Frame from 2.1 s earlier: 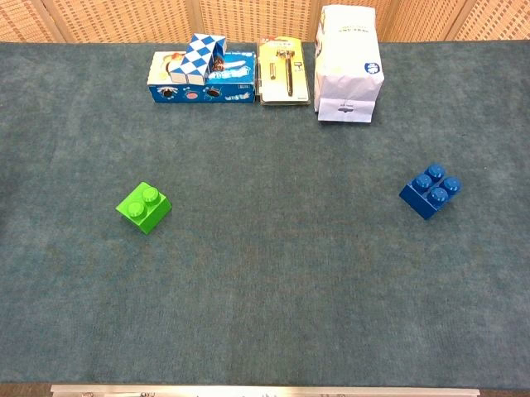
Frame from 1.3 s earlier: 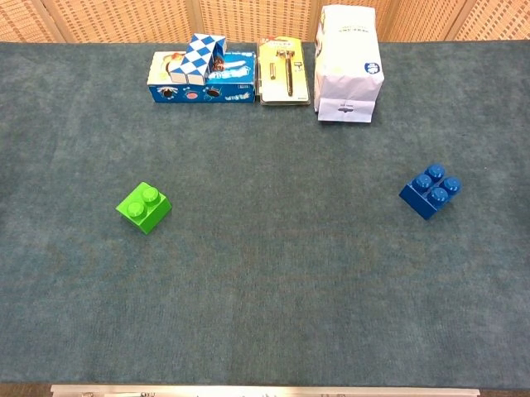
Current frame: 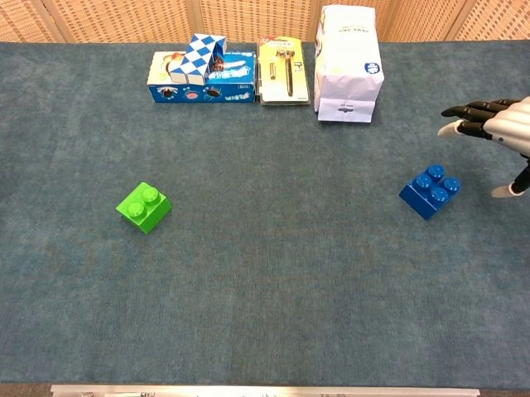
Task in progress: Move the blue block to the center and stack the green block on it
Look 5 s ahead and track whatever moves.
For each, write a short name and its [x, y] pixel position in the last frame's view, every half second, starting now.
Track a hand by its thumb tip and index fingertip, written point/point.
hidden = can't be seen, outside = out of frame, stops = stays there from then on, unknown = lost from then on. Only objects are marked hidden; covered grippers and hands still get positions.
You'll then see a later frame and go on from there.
blue block: [430, 192] [430, 192] [430, 193] [429, 191] [413, 173] [385, 152] [351, 142] [314, 139] [300, 138] [295, 135] [285, 133]
right robot hand: [494, 194]/[440, 134] [468, 202]/[415, 147] [454, 207]/[410, 162] [446, 205]/[415, 172] [429, 189]/[400, 151] [402, 169]/[375, 128] [366, 159]/[342, 118] [327, 155]/[305, 114] [311, 155]/[294, 114] [304, 151]/[289, 111] [293, 149]/[280, 110]

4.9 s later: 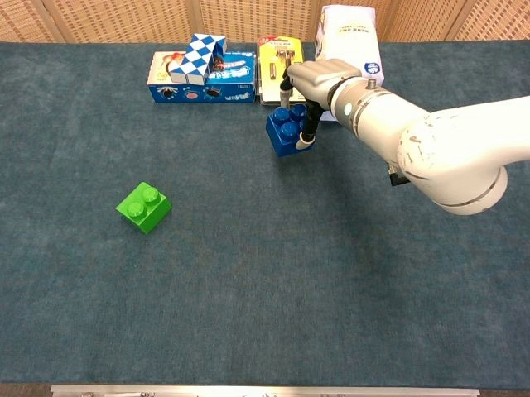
blue block: [290, 131] [267, 142] [257, 151] [249, 157] [244, 161] stops
left robot hand: outside outside outside outside outside outside outside outside outside [9, 204]/[58, 131] [51, 217]/[107, 142]
right robot hand: [298, 146]/[285, 108] [274, 157]/[262, 120] [262, 165]/[251, 129] [254, 172]/[244, 136] [248, 176]/[234, 132] [255, 166]/[228, 104] [316, 126]/[282, 56] [402, 116]/[370, 40] outside outside outside

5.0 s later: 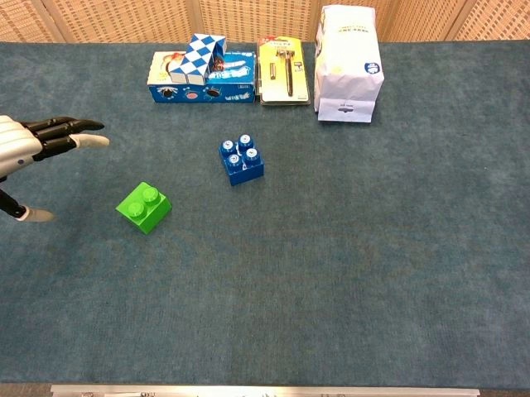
green block: [144, 208] [144, 208] [144, 208] [144, 208] [144, 208] [143, 208] [137, 211] [131, 214] [123, 194] [119, 172] [147, 153]
left robot hand: [51, 217]/[107, 142] [89, 226]/[148, 158] [108, 226]/[174, 175] [116, 225]/[176, 188] [118, 223]/[173, 187] [117, 224]/[163, 192] [115, 227]/[156, 195] [111, 229]/[147, 198] [104, 209]/[137, 173] [102, 192]/[129, 150] [129, 173]/[157, 129]

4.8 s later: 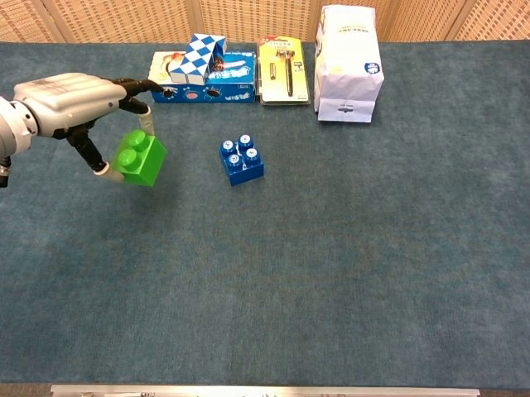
green block: [139, 158] [158, 146] [175, 131] [167, 134] [164, 140] [165, 137] [169, 138] [178, 140] [185, 139] [197, 138] [205, 141]
left robot hand: [121, 178]/[150, 134] [140, 166]/[168, 122] [161, 154]/[181, 107] [156, 156]/[175, 110] [157, 160]/[173, 114] [162, 156]/[171, 109] [169, 156]/[171, 111] [180, 158]/[181, 112] [186, 156]/[185, 112] [199, 156]/[196, 111] [208, 158]/[204, 114]

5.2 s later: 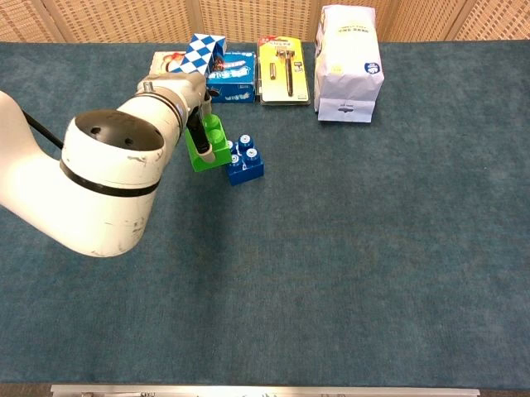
green block: [208, 143] [218, 149] [219, 150] [222, 152] [225, 157] stops
left robot hand: [211, 160]/[207, 117] [222, 165]/[218, 122] [223, 166]/[219, 123] [225, 168]/[222, 125] [228, 173]/[225, 130] [230, 174]/[230, 131] [230, 168]/[232, 127] [226, 164]/[232, 118] [216, 164]/[229, 116] [177, 137]/[190, 88] [167, 116]/[191, 55]

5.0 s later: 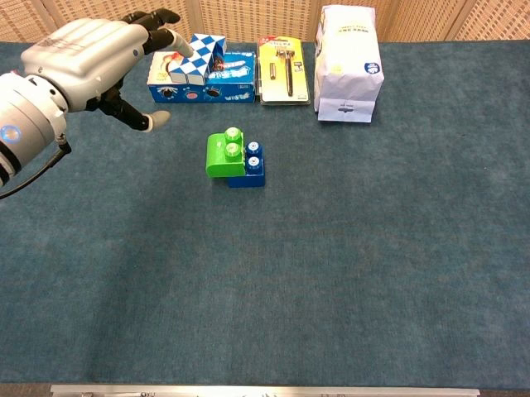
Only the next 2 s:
left robot hand: [167, 116]/[191, 55] [150, 131]/[185, 73] [79, 140]/[109, 88] [15, 159]/[35, 118] outside

